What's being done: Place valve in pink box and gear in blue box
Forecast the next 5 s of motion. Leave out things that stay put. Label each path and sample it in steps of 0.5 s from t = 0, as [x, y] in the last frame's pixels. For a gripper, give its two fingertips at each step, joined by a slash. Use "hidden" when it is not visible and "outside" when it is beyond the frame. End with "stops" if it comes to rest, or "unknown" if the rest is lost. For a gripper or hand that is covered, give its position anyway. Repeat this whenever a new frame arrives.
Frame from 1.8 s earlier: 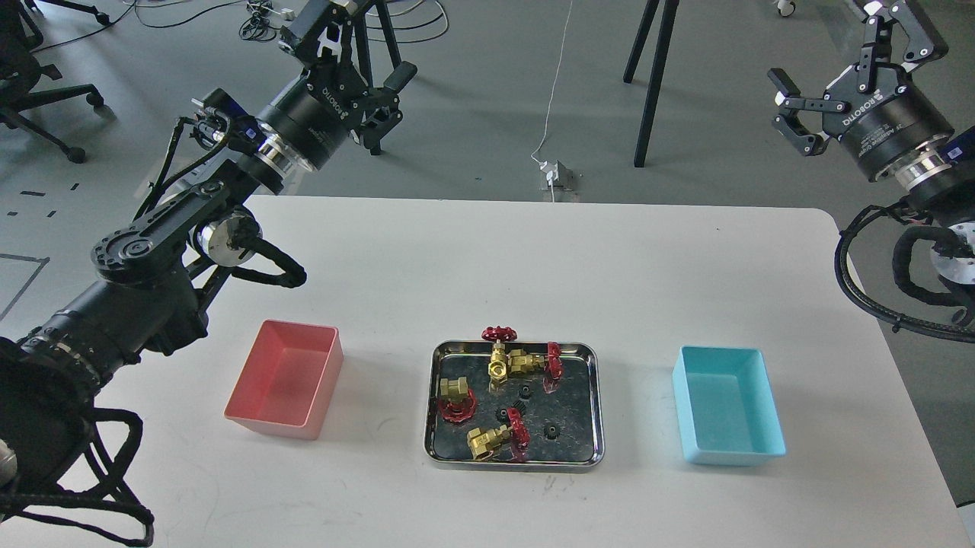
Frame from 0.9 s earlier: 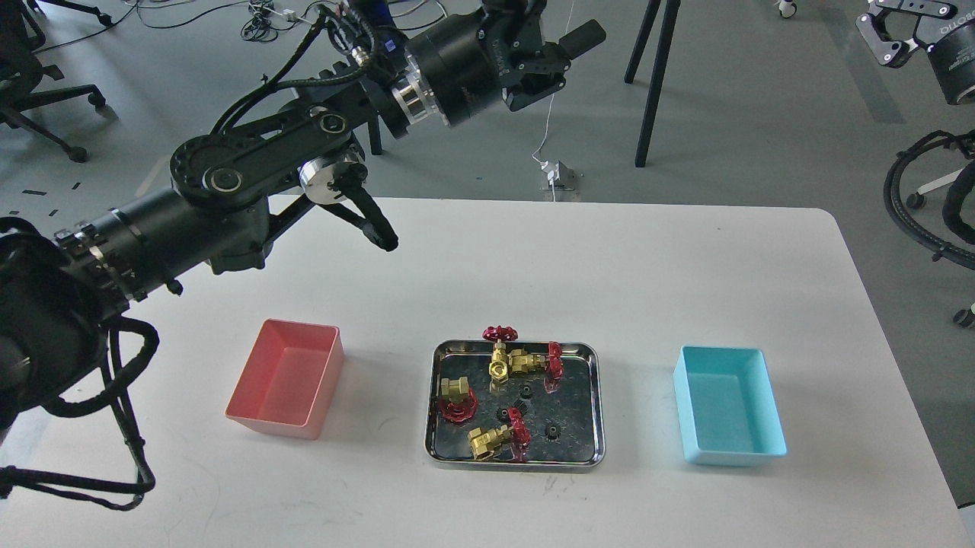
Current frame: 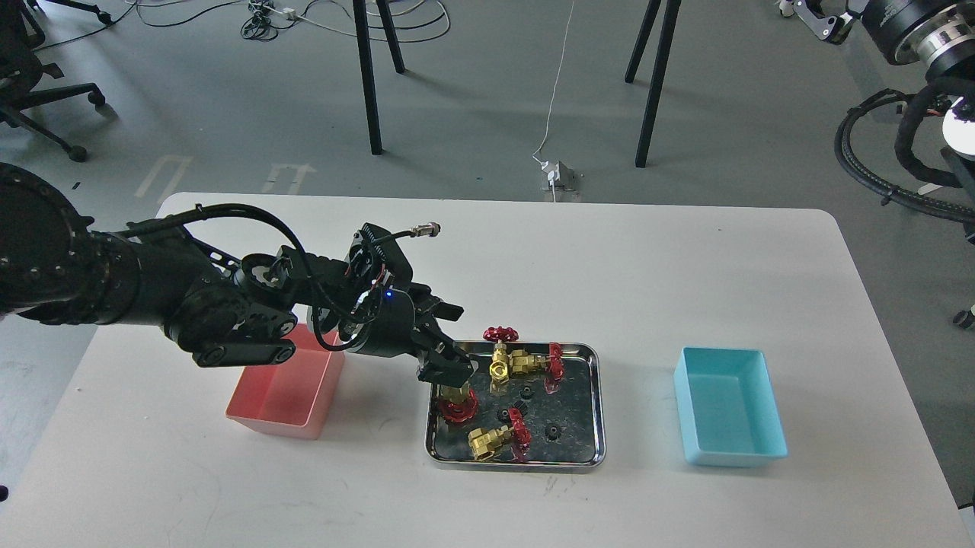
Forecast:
brass valve with red handwheel: [456, 399] [456, 399] [454, 396] [449, 380] [443, 365] [410, 338] [342, 329] [295, 348] [296, 366] stops
robot's left gripper: [476, 366]/[448, 320] [470, 406]/[447, 362] [466, 409]/[448, 372] [461, 407]/[451, 386] [454, 387]/[450, 377] [422, 316]/[417, 307] [334, 326]/[328, 316] [290, 356]/[284, 347] [295, 376]/[280, 354] [325, 280]/[291, 250] outside/[478, 55]
robot's right gripper: outside outside outside outside outside outside outside outside outside outside [623, 153]/[661, 179]

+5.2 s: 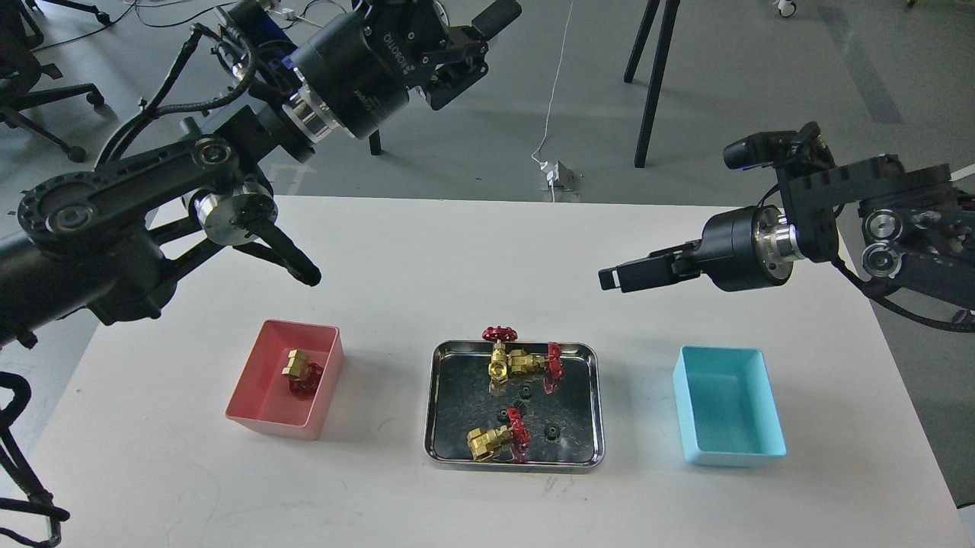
small black gear: [551, 431] [551, 431] [551, 431] [551, 431] [551, 431] [551, 431] [551, 431] hidden [580, 370] [709, 360] [740, 382]
robot's left gripper: outside/[516, 34] outside/[522, 49] outside/[530, 70] [500, 11]/[527, 87] [500, 20]/[527, 95] [499, 28]/[525, 102] [515, 43]/[540, 116] [517, 46]/[542, 119] [530, 50]/[554, 122] [548, 53]/[573, 126] [543, 53]/[567, 125]
robot's right gripper: [600, 288]/[647, 272] [582, 444]/[598, 411] [541, 434]/[557, 404] [547, 445]/[561, 414] [542, 441]/[556, 411] [545, 444]/[559, 417] [547, 442]/[557, 422] [553, 433]/[555, 429] [570, 377]/[572, 374] [717, 333]/[721, 331] [732, 382]/[774, 363]

